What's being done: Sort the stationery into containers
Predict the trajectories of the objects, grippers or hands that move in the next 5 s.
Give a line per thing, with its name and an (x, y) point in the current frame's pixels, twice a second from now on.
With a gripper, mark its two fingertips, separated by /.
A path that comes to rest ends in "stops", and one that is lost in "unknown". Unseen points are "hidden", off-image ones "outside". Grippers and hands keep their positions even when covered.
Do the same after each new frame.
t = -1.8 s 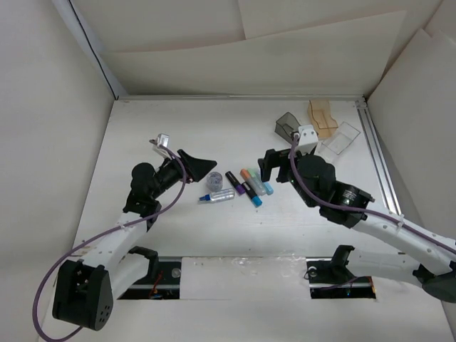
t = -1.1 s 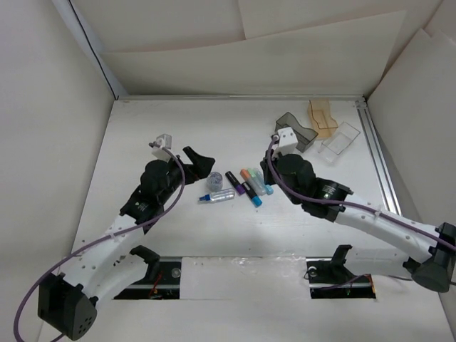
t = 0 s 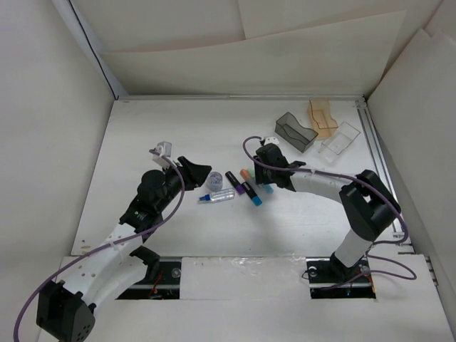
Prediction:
light blue highlighter: (264, 183) (264, 183) (263, 183) (273, 159) (330, 129) (341, 130) (340, 135) (340, 142) stops
robot's left gripper: (202, 167)/(209, 166) (204, 168)/(210, 167) (204, 167)/(211, 166) (205, 168)/(211, 168) (211, 169)/(217, 169) (213, 169)/(219, 170) (213, 169)/(219, 169) (213, 169)/(219, 169) (210, 169)/(216, 168) (207, 171)/(209, 170) (207, 172)/(210, 171)
robot's right gripper: (258, 176)/(269, 174) (257, 173)/(267, 172) (256, 171)/(263, 170) (263, 155)/(269, 154) (350, 103)/(355, 107) (353, 118)/(357, 122) (352, 123)/(356, 127) (348, 122)/(357, 130) (299, 113)/(299, 113) (247, 167)/(253, 165) (250, 174)/(257, 173)

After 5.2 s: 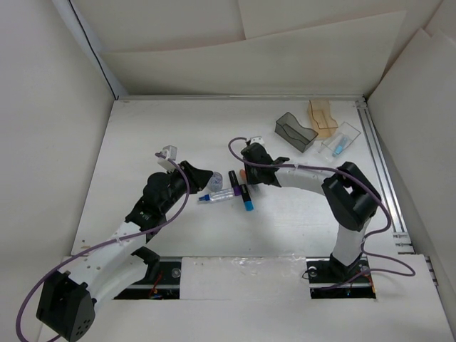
green highlighter: (254, 182) (256, 179) (324, 129) (333, 138) stops
orange highlighter: (247, 183) (247, 183) (247, 183) (247, 183) (247, 183) (247, 183) (247, 183) (250, 180) (263, 164) (343, 140) (337, 144)
robot's right gripper: (250, 177)/(258, 175) (255, 173)/(260, 172) (317, 121)/(323, 123) (347, 126)/(351, 130) (346, 124)/(354, 132) (275, 133)/(275, 133) (244, 171)/(254, 169) (245, 178)/(252, 176) (256, 162)/(261, 161) (350, 128)/(355, 132) (348, 132)/(351, 135)

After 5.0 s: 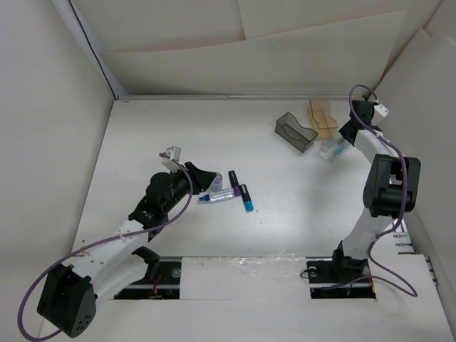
small round jar of paper clips: (214, 181) (214, 181) (214, 181) (214, 181) (214, 181) (214, 181) hidden (322, 112) (322, 112) (324, 118) (325, 120)
robot's left gripper: (209, 173)/(213, 173) (209, 173)/(213, 173) (200, 171)/(202, 171) (182, 176)/(187, 172) (181, 177)/(186, 173) (184, 176)/(189, 173) (195, 178)/(200, 176) (198, 176)/(203, 175) (198, 176)/(204, 174) (199, 176)/(204, 174) (195, 175)/(198, 174)
robot's right gripper: (348, 131)/(351, 135) (344, 128)/(350, 133) (260, 143)/(261, 143) (214, 188)/(231, 177) (210, 182)/(225, 174) (208, 174)/(221, 168) (299, 97)/(313, 102) (318, 106)/(331, 112) (319, 107)/(332, 113) (319, 106)/(334, 113) (270, 122)/(270, 122)

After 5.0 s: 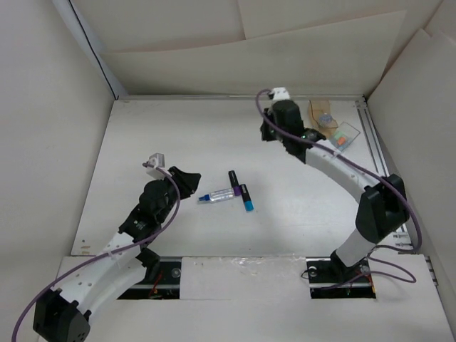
clear glue bottle with blue cap: (217, 196) (217, 196) (217, 198) (217, 202) (217, 198) (231, 168) (302, 98) (328, 107) hidden hidden hidden
robot's left gripper: (195, 175)/(197, 174) (183, 178)/(191, 174) (166, 177)/(176, 169) (162, 173)/(171, 166) (164, 172)/(174, 165) (171, 173)/(180, 166) (197, 180)/(205, 177) (207, 179)/(215, 177) stops
robot's right gripper: (263, 127)/(263, 127) (219, 180)/(232, 168) (213, 200)/(223, 187) (212, 203)/(219, 193) (211, 201)/(216, 195) (214, 174)/(219, 169) (305, 87)/(313, 89) (327, 98)/(335, 101) (324, 90)/(331, 94) stops

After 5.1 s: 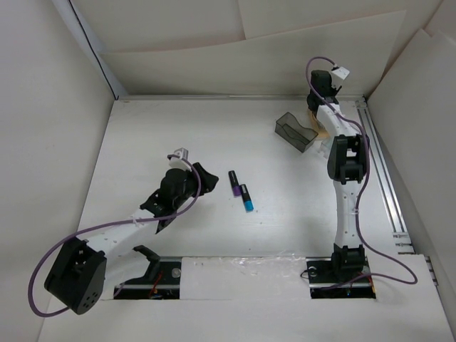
black marker with purple cap: (234, 183) (234, 183) (234, 183) (234, 183) (234, 183) (234, 183) (234, 182) (250, 147) (307, 106) hidden hidden
robot's left gripper: (207, 180)/(215, 177) (205, 183)/(213, 181) (212, 179)/(221, 177) (220, 179)/(226, 178) (198, 169)/(206, 166) (194, 176)/(203, 173) (196, 178)/(205, 175) (202, 177)/(210, 174) (213, 178)/(221, 176) stops
robot's right gripper: (323, 92)/(329, 97) (320, 100)/(329, 106) (328, 83)/(332, 85) (279, 133)/(279, 133) (226, 175)/(237, 171) (230, 178)/(240, 175) (231, 175)/(236, 173) (248, 138)/(253, 137) (308, 98)/(314, 100) (311, 107)/(317, 107) (309, 114)/(315, 114)

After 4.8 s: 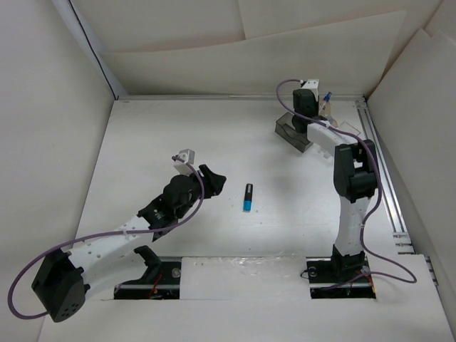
black marker with blue cap: (248, 197) (248, 197) (248, 197) (248, 197) (248, 197) (248, 197) (250, 197) (272, 158) hidden hidden hidden
robot's right gripper: (311, 112)/(316, 113) (308, 118)/(314, 118) (305, 115)/(314, 116) (298, 121)/(298, 121) (256, 156)/(261, 155) (244, 182)/(258, 179) (246, 190)/(252, 189) (253, 174)/(259, 174) (306, 106)/(312, 108) (311, 118)/(317, 119) (312, 123)/(318, 124)

